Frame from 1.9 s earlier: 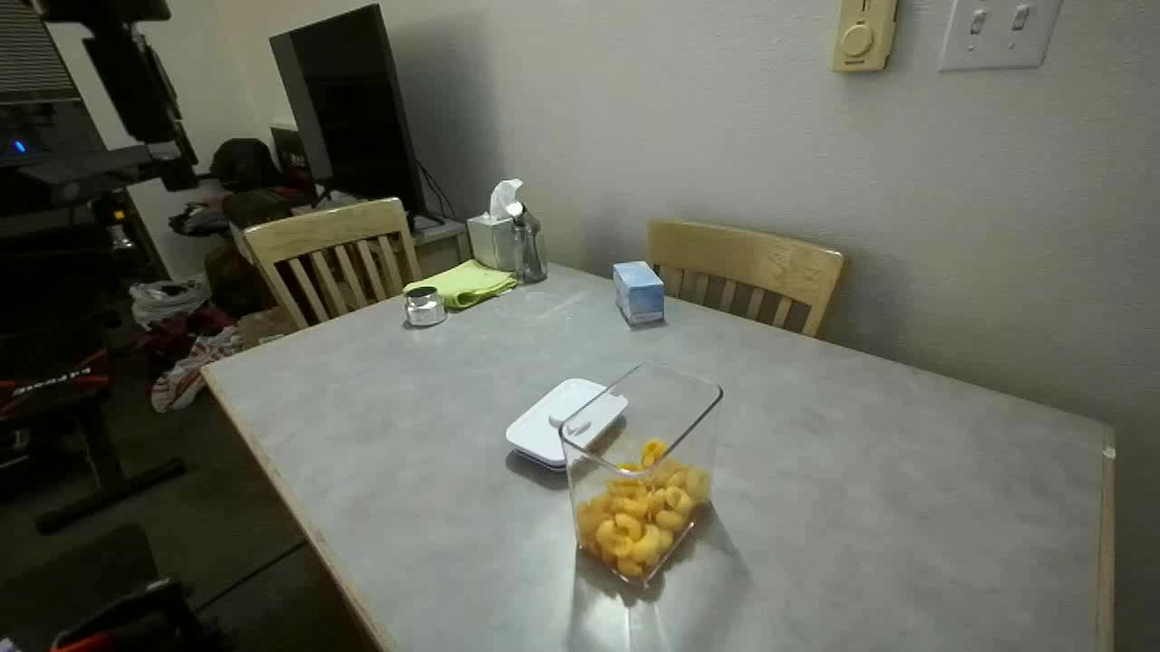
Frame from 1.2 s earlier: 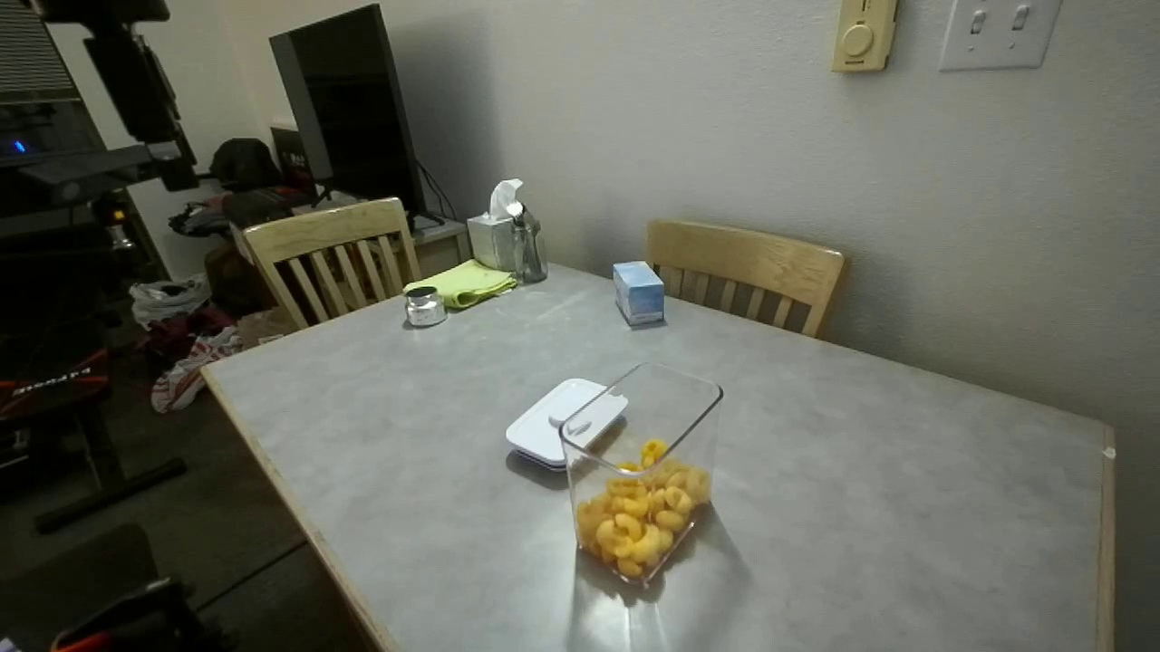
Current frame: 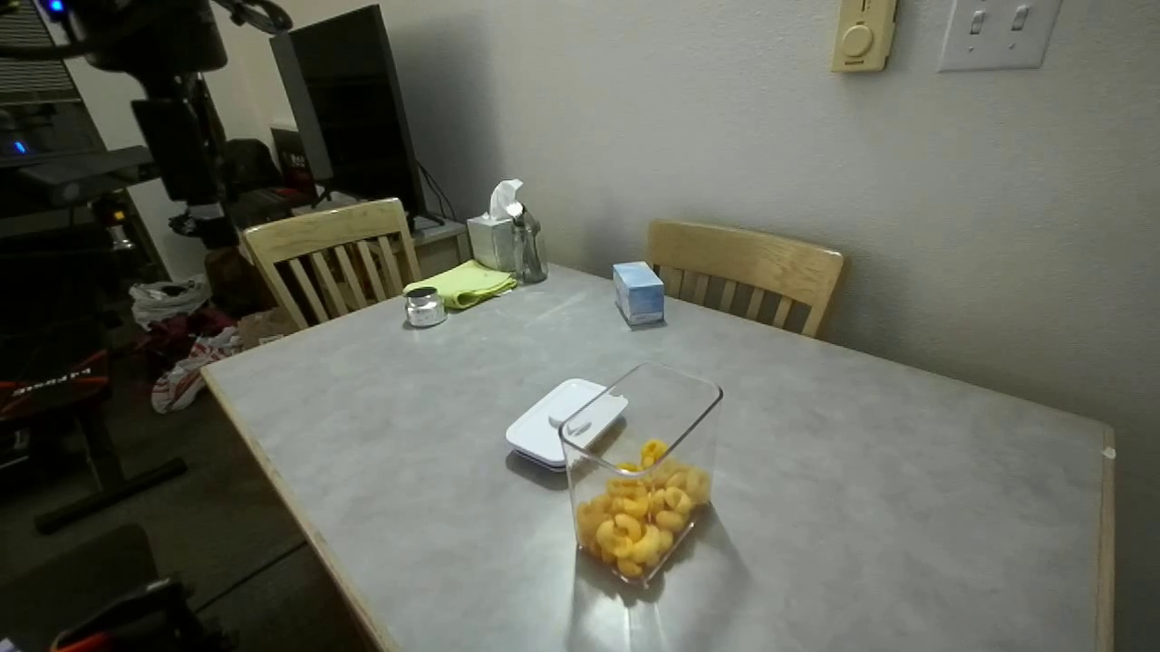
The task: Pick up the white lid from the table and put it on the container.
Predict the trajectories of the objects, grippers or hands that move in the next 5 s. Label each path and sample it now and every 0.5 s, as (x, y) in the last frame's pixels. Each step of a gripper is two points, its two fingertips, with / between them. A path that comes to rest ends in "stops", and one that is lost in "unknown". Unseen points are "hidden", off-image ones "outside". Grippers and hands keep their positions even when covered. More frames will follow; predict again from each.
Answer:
gripper: (229, 239)/(228, 201) (284, 276)/(270, 228) (313, 277)/(297, 230) (390, 310)/(363, 261) (430, 329)/(382, 287) (473, 327)/(422, 291) (494, 339)/(436, 314) (541, 353)/(478, 339) (575, 392)/(510, 381) (575, 403)/(512, 392) (600, 412)/(540, 406)

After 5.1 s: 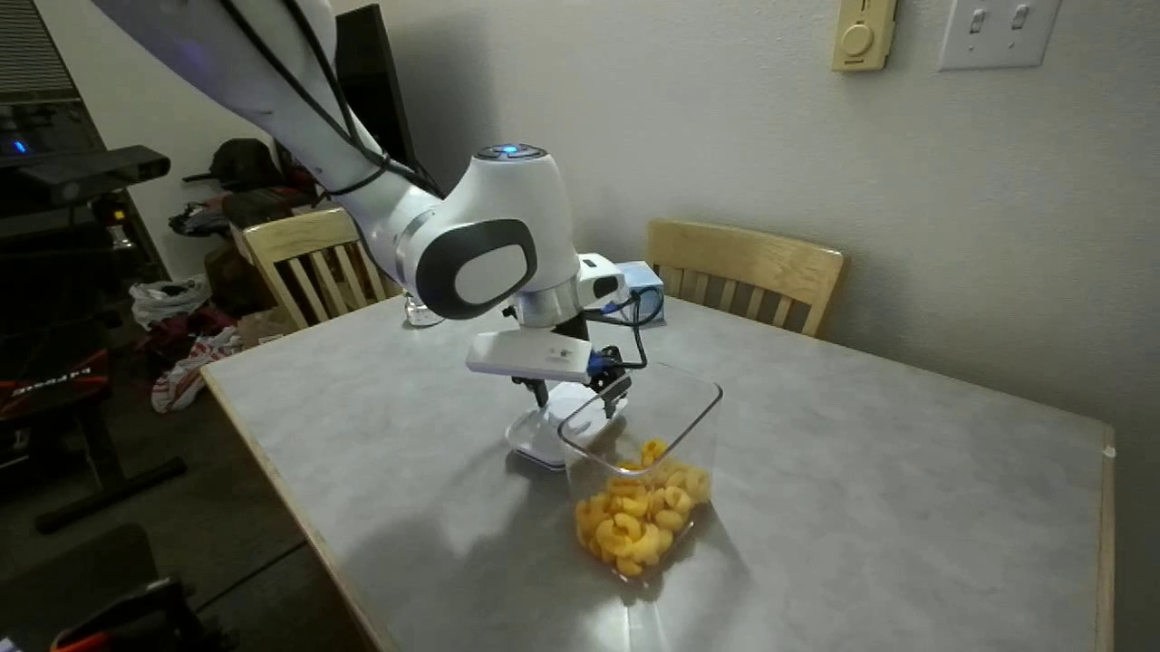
white lid: (567, 424) (568, 422) (569, 421) (569, 420) (569, 420) (569, 420) (569, 420) (569, 418) (571, 410) (571, 370) (578, 329)
gripper: (604, 410)/(545, 403) (615, 405)/(565, 395) (632, 396)/(579, 384) (599, 400)/(550, 383) (584, 410)/(537, 388) (578, 425)/(535, 400) (583, 423)/(542, 400) (581, 418)/(556, 403) (582, 416)/(557, 402) (585, 370)/(558, 359) (586, 311)/(556, 304)

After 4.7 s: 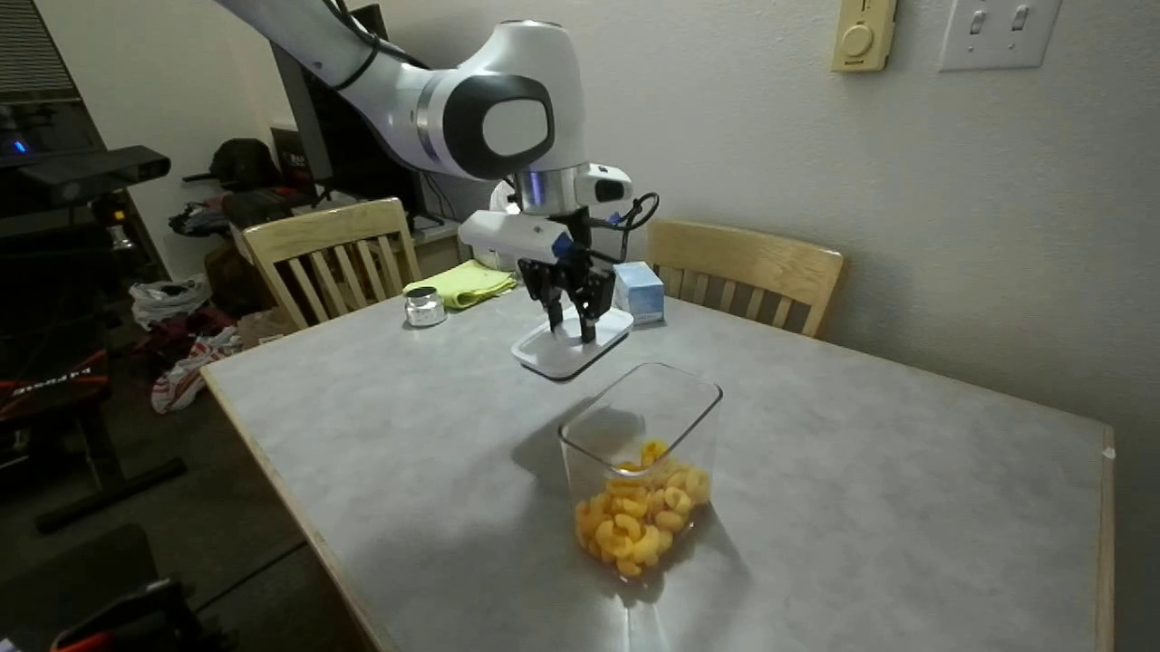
white lid: (571, 340) (585, 318) (598, 296) (607, 295) (608, 340) (615, 375) (643, 386) (661, 393) (650, 397) (634, 399) (615, 403)
clear container with pasta: (640, 473) (640, 473) (640, 473) (640, 473) (640, 473) (640, 473) (640, 473) (640, 473) (637, 471) (628, 467) (613, 467)
gripper: (587, 339)/(559, 330) (585, 292)/(554, 286) (601, 270)/(568, 265) (641, 290)/(604, 282) (647, 342)/(604, 330) (637, 376)/(588, 364) (681, 376)/(632, 368) (687, 391)/(641, 379) (672, 392)/(630, 377) (661, 393)/(620, 377) (624, 406)/(584, 387)

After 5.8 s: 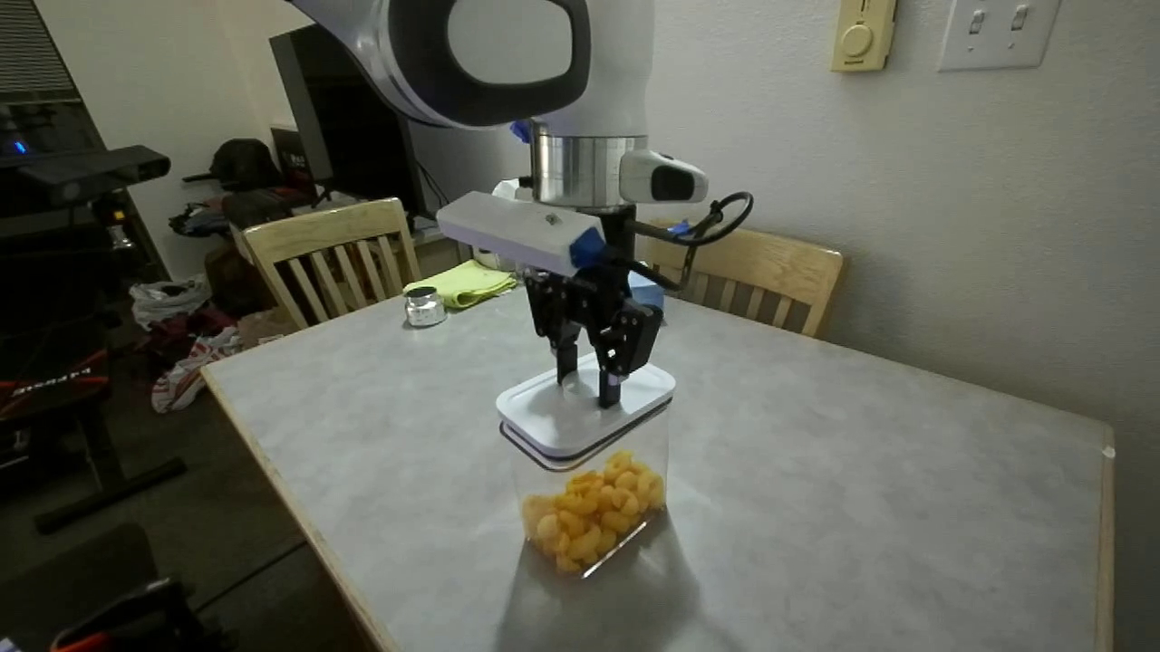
clear container with pasta: (589, 467) (599, 458) (603, 455) (604, 455) (602, 455) (607, 450) stops
gripper: (609, 402)/(571, 383) (621, 392)/(582, 376) (621, 401)/(583, 384) (637, 396)/(571, 368) (627, 395)/(582, 376) (628, 388)/(589, 373) (643, 357)/(587, 339) (624, 356)/(605, 349) (604, 382)/(604, 382) (605, 388)/(604, 388) (610, 391)/(609, 391)

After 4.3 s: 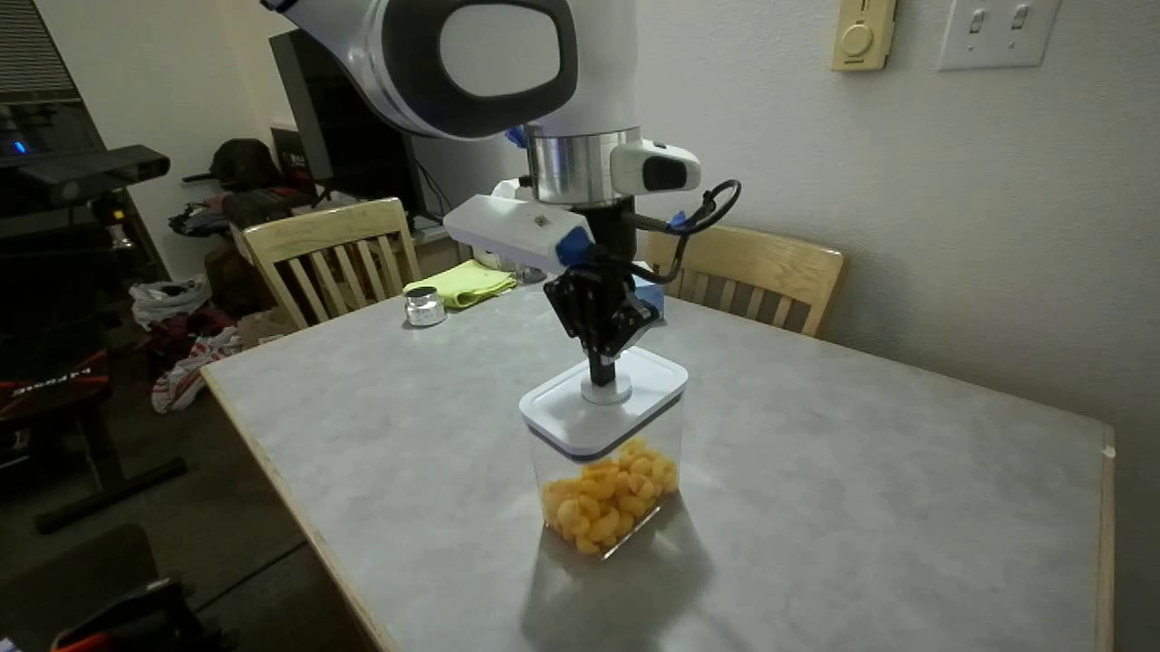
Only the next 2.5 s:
gripper: (605, 382)/(604, 381) (609, 394)/(609, 393) (605, 373)/(605, 373) (604, 333)/(598, 330) (619, 336)/(579, 320) (623, 333)/(564, 309)

